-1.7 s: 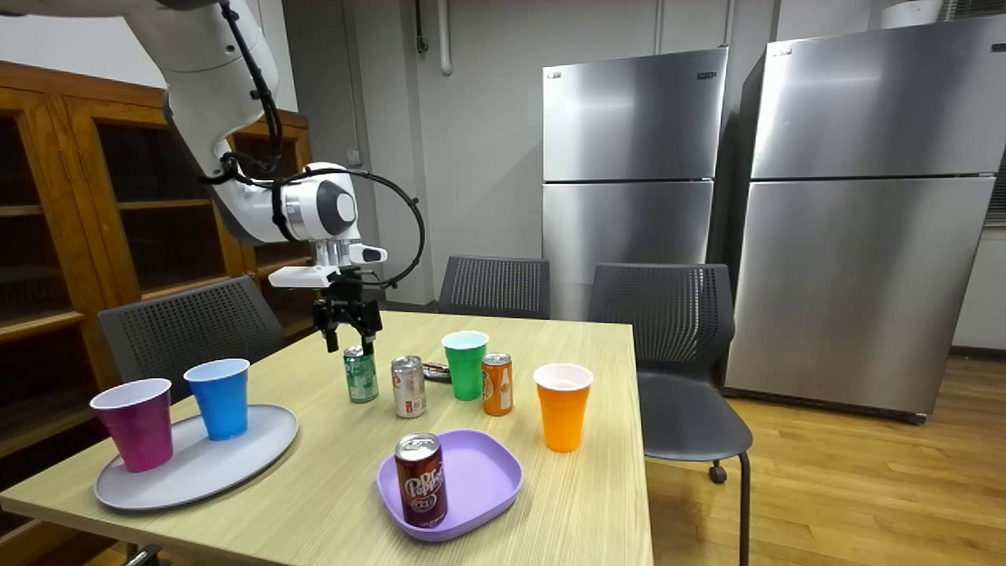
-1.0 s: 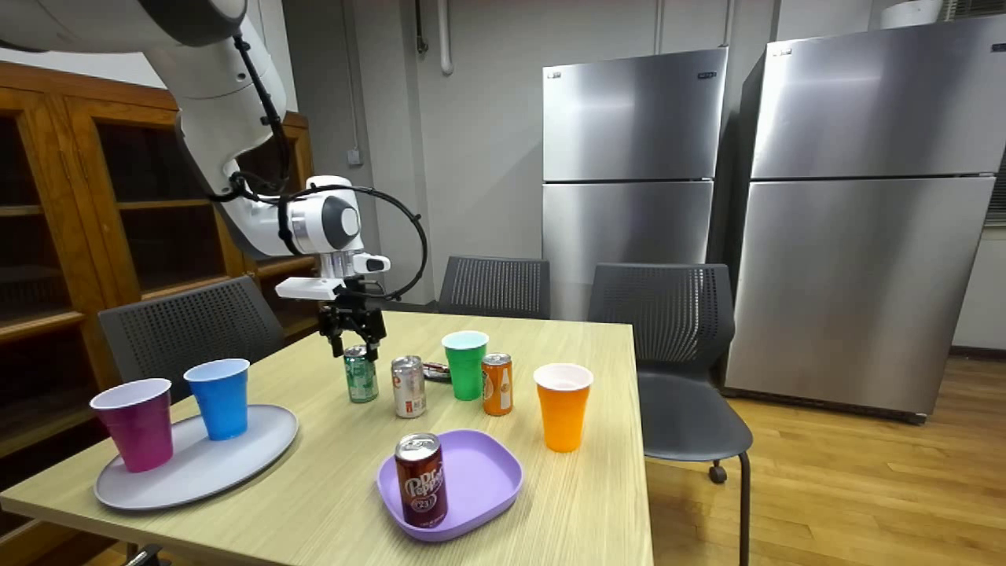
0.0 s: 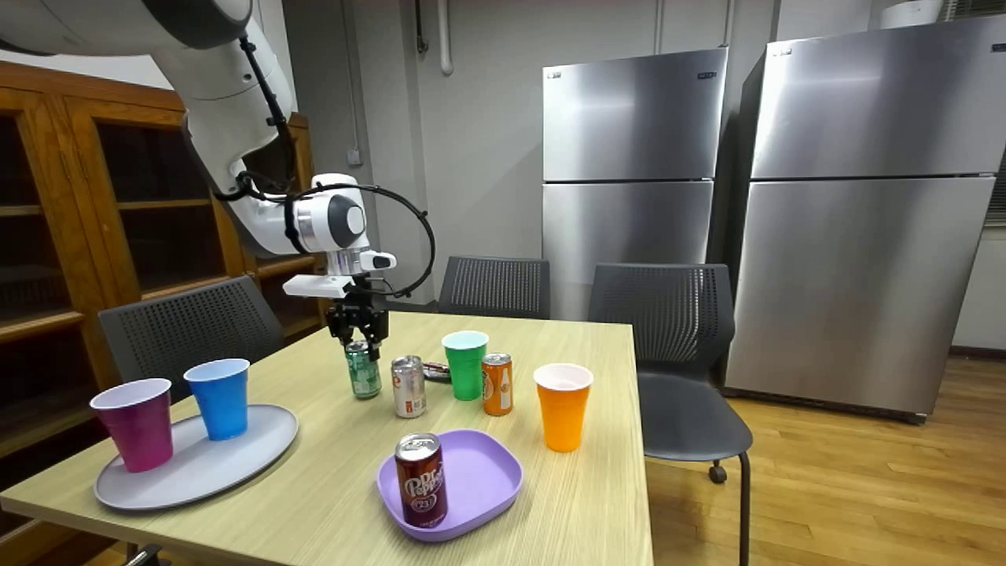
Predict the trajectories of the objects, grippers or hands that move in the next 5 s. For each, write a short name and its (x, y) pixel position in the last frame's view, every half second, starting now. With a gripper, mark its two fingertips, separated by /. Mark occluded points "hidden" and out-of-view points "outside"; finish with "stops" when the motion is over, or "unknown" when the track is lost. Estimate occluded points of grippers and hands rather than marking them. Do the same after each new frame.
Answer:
green soda can: (363, 369) (358, 352) (353, 334) (344, 339) (352, 354) (371, 367) (393, 379) (415, 391) (441, 410) (467, 429) (481, 446)
gripper: (376, 359)/(353, 357) (383, 338)/(359, 337) (369, 324)/(344, 323) (359, 328)/(332, 327) (368, 342)/(337, 341) (387, 359)/(354, 358) (407, 371)/(373, 368) (435, 380)/(401, 376) (469, 392)/(435, 388) (489, 413)/(458, 408) (495, 437)/(466, 430)

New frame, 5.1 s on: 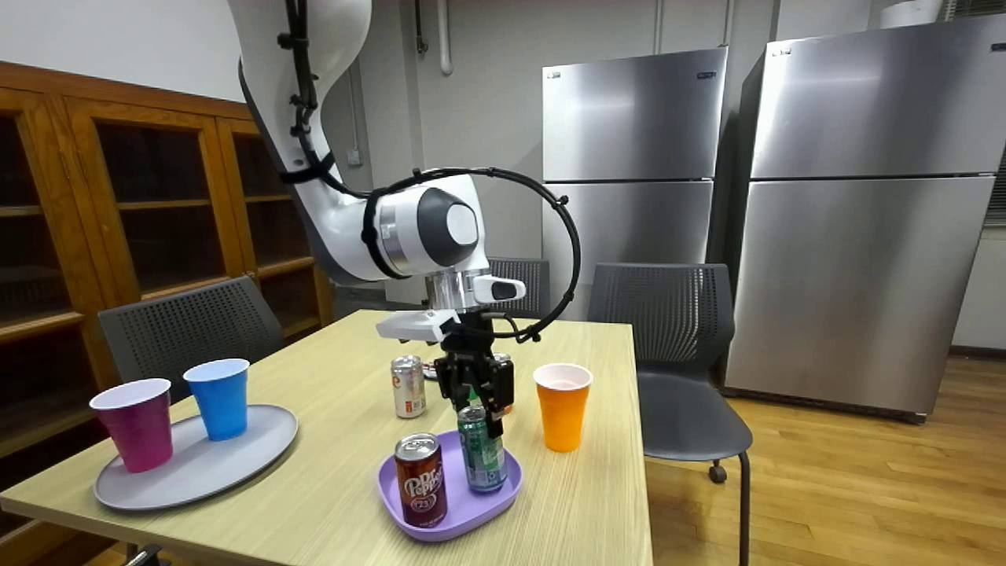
gripper: (496, 436)/(467, 430) (508, 423)/(465, 414) (518, 391)/(477, 384) (530, 370)/(489, 363) (547, 353)/(505, 347) (544, 347)/(504, 341) (552, 360)/(513, 353) (561, 381)/(521, 372) (559, 390)/(530, 383) (549, 387)/(544, 386) (543, 385)/(541, 385)

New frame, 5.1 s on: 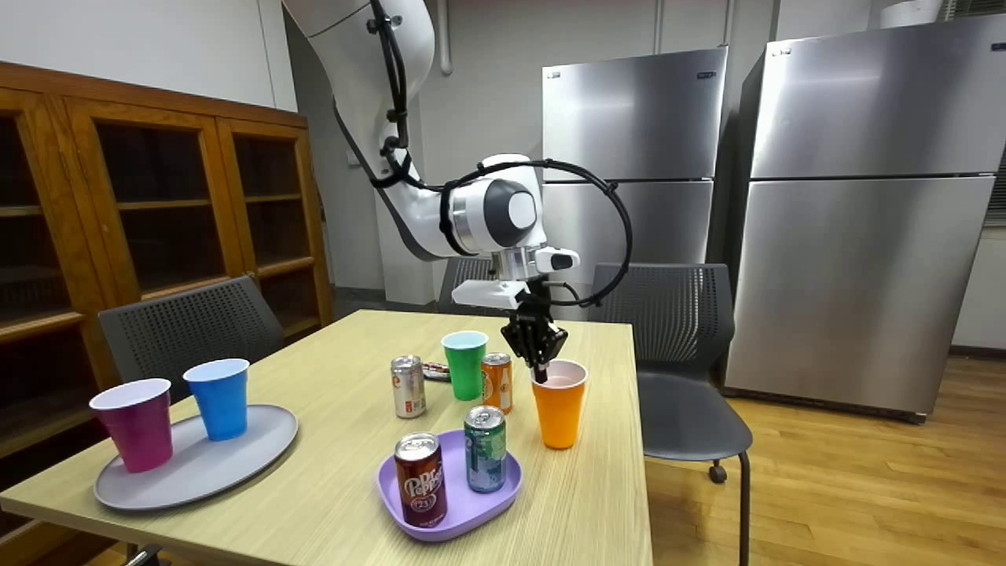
orange plastic cup: (558, 402) (562, 362) (534, 316) (458, 314) (382, 311) (315, 315) (265, 329) (230, 354) (211, 375) (202, 388) (196, 398)
gripper: (542, 384)/(541, 384) (547, 345)/(545, 345) (515, 302)/(513, 302) (432, 274)/(430, 275) (355, 278)/(352, 278) (291, 296)/(289, 297) (239, 310)/(236, 310) (205, 333)/(202, 334) (186, 356)/(183, 356) (174, 372)/(171, 373) (171, 380)/(168, 380)

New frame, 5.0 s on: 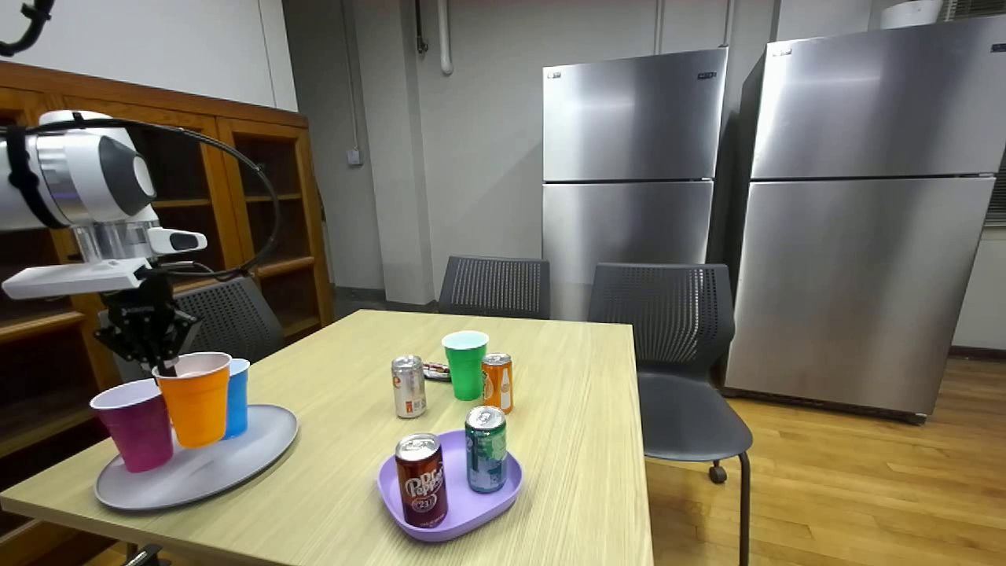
orange plastic cup: (196, 398) (195, 407) (187, 418) (177, 427) (175, 436) (176, 443) stops
gripper: (171, 380)/(168, 380) (170, 391)/(167, 391) (160, 401)/(157, 402) (147, 411)/(143, 412) (147, 419)/(144, 420) (149, 426)/(146, 426) (151, 426)/(147, 426) (169, 419)/(129, 427) (184, 390)/(121, 401) (229, 353)/(173, 361) (303, 332)/(256, 338)

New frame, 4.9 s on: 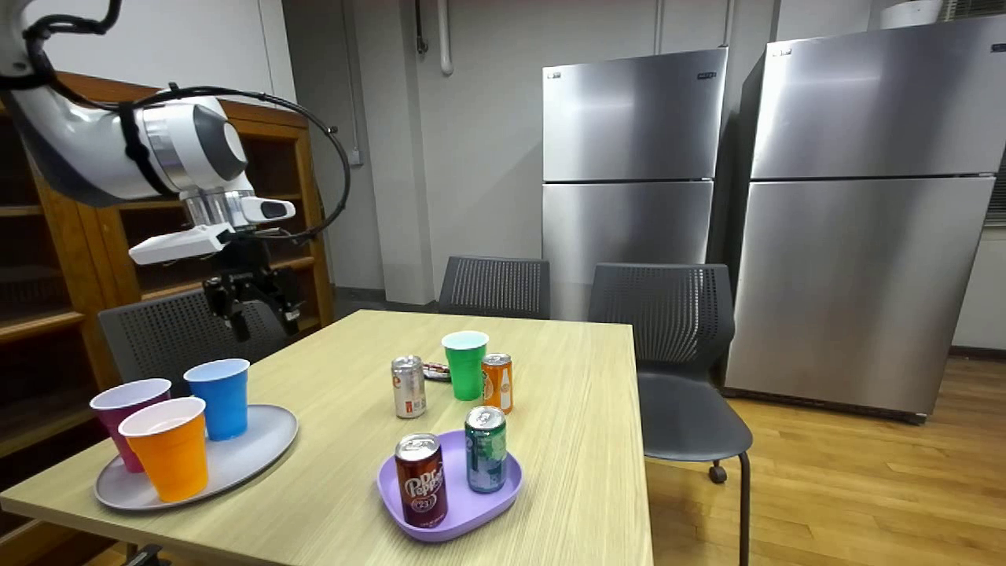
gripper: (294, 333)/(247, 339) (354, 335)/(313, 340) (395, 346)/(358, 348) (413, 353)/(378, 350) (418, 356)/(383, 352) (417, 356)/(382, 352) (421, 358)/(385, 354) (422, 365)/(387, 360) (422, 371)/(387, 366) (422, 372)/(387, 366) (421, 378)/(391, 373)

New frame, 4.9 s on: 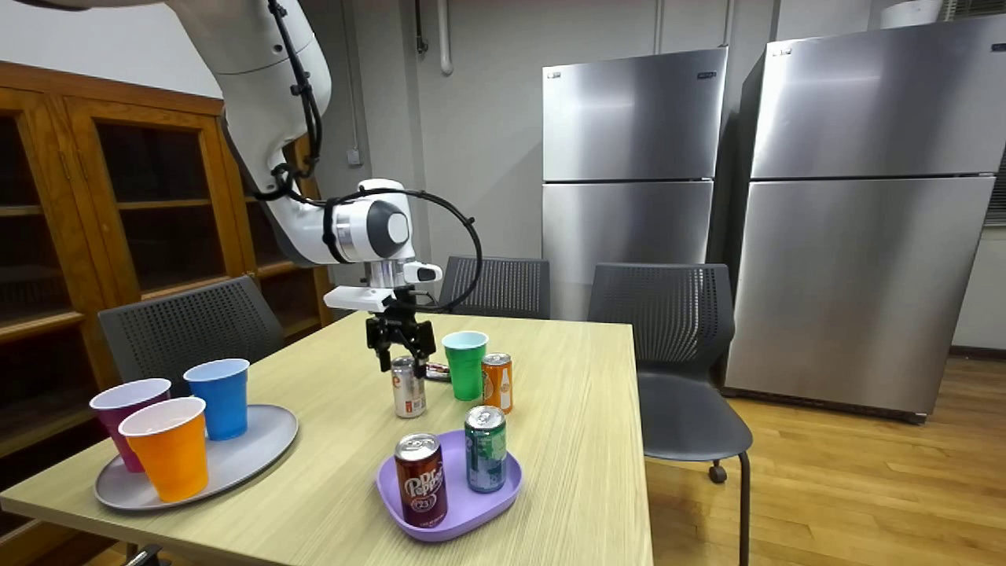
silver soda can: (409, 387) (407, 387) (405, 384) (404, 378) (407, 384) (405, 398) (404, 411) (402, 424) (405, 433) (412, 439) (412, 444)
gripper: (422, 376)/(388, 371) (419, 379)/(396, 376) (419, 378)/(395, 375) (419, 369)/(391, 367) (424, 376)/(392, 374) (425, 386)/(390, 385) (424, 402)/(386, 401) (423, 413)/(384, 411) (431, 420)/(392, 420) (436, 426)/(396, 427) (435, 432)/(394, 434)

